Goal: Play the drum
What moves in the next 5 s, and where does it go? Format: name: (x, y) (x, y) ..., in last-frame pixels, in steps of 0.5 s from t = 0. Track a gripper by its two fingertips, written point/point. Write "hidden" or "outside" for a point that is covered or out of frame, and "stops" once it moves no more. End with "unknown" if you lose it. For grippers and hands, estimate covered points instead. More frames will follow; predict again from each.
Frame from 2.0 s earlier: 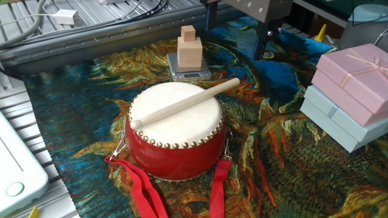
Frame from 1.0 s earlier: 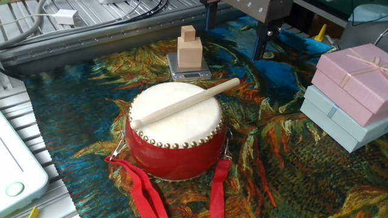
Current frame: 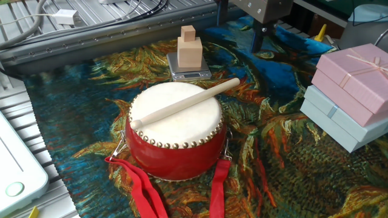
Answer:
gripper: (241, 27)/(239, 26) (242, 26)/(239, 24) (230, 22)/(227, 20) (234, 28)/(224, 22) (242, 34)/(221, 24) (247, 43)/(214, 29) (247, 51)/(216, 36) (248, 62)/(217, 46) (247, 63)/(217, 47) (248, 62)/(218, 46) (250, 62)/(220, 46)

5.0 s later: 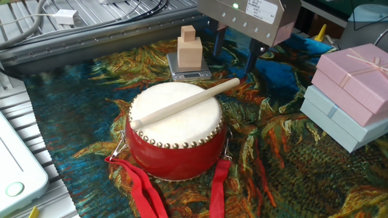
gripper: (251, 62)/(220, 47) (251, 63)/(220, 48) (251, 63)/(220, 48) (257, 62)/(226, 48) (265, 61)/(234, 48) (257, 58)/(227, 43) (255, 57)/(225, 42) (254, 60)/(224, 44) (247, 70)/(218, 54) (242, 80)/(213, 64) (244, 86)/(215, 70)

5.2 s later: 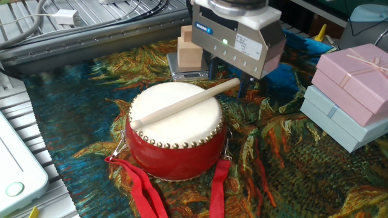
wooden drumstick: (186, 103) (186, 103) (186, 103) (186, 103) (186, 104) (187, 106) (186, 99) (189, 82) (196, 66) (203, 55) (204, 62)
gripper: (245, 88)/(216, 73) (245, 96)/(217, 81) (243, 97)/(219, 84) (241, 95)/(224, 84) (233, 89)/(231, 87) (233, 89)/(231, 87) (231, 84)/(228, 83) (234, 67)/(231, 65) (242, 49)/(240, 47) (250, 39)/(247, 37) (254, 40)/(251, 38)

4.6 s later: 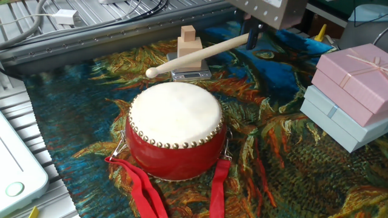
wooden drumstick: (205, 53) (204, 65) (203, 76) (201, 86) (200, 72) (202, 51) (199, 46) (189, 54) (182, 60) (177, 66) (173, 71)
gripper: (251, 38)/(248, 37) (254, 41)/(251, 39) (244, 72)/(241, 70) (231, 102)/(229, 100) (234, 90)/(231, 88) (240, 61)/(237, 60) (241, 54)/(238, 52) (232, 62)/(229, 60) (222, 72)/(220, 70) (218, 77)/(215, 75) (217, 80)/(214, 78)

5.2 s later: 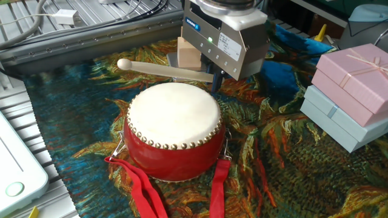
wooden drumstick: (173, 72) (171, 76) (170, 79) (169, 80) (169, 79) (170, 102) (171, 107) stops
gripper: (217, 80)/(214, 78) (215, 84)/(213, 82) (213, 87)/(211, 85) (212, 87)/(210, 85) (212, 85)/(210, 83) (216, 88)/(208, 82) (217, 87)/(209, 81) (221, 82)/(212, 76) (229, 76)/(211, 64) (237, 62)/(218, 51) (237, 50)/(228, 44)

